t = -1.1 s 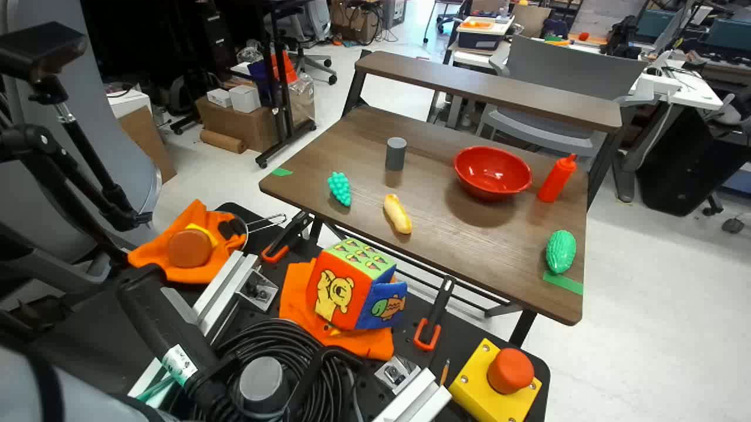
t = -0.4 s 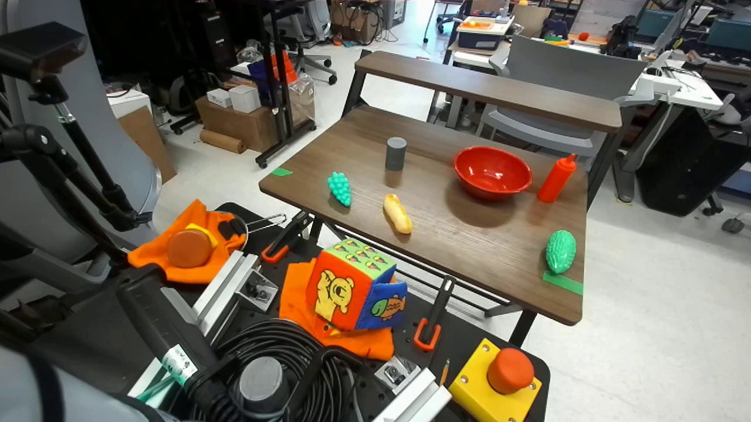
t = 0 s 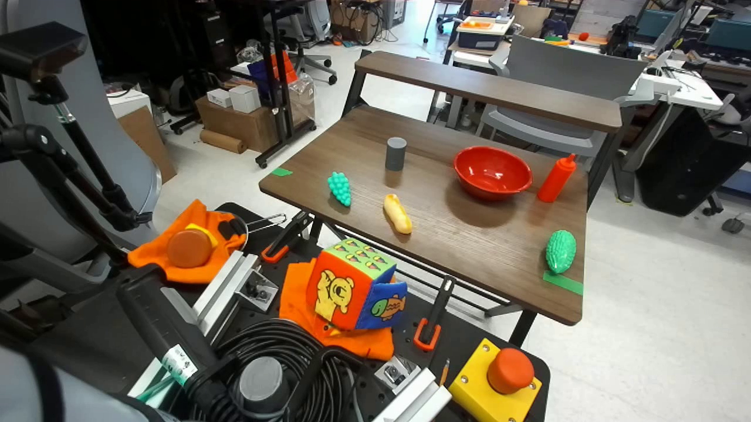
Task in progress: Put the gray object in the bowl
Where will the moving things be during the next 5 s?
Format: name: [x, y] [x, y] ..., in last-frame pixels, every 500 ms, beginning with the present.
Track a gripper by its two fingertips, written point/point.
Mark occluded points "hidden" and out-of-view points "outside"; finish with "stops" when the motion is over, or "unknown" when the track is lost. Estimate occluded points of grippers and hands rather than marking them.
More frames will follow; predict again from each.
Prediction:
gray cylinder: [395, 154] [395, 154] [395, 154] [395, 154] [395, 154] [395, 154] [395, 154] [394, 152] [405, 137] [451, 134] [502, 132]
gripper: outside outside [339, 2]/outside [411, 41]/[362, 34] [428, 95]/[386, 90] [421, 132]/[384, 128] [411, 156]/[376, 153] [407, 156]/[384, 154] [412, 146]/[395, 145] [482, 110]/[460, 106] [513, 141]/[491, 135]

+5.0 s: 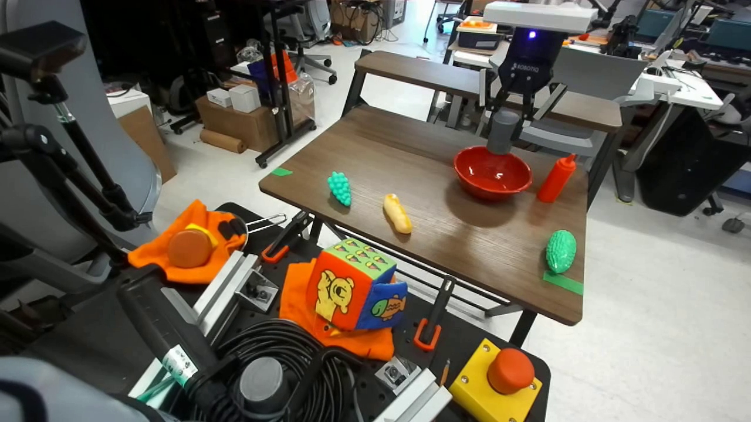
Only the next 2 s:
gray cylinder: [502, 132] [499, 161] [494, 170] stops
gripper: [513, 141]/[491, 135] [509, 174]/[488, 168] [503, 178]/[482, 174] [511, 169]/[480, 164] [514, 141]/[471, 134]

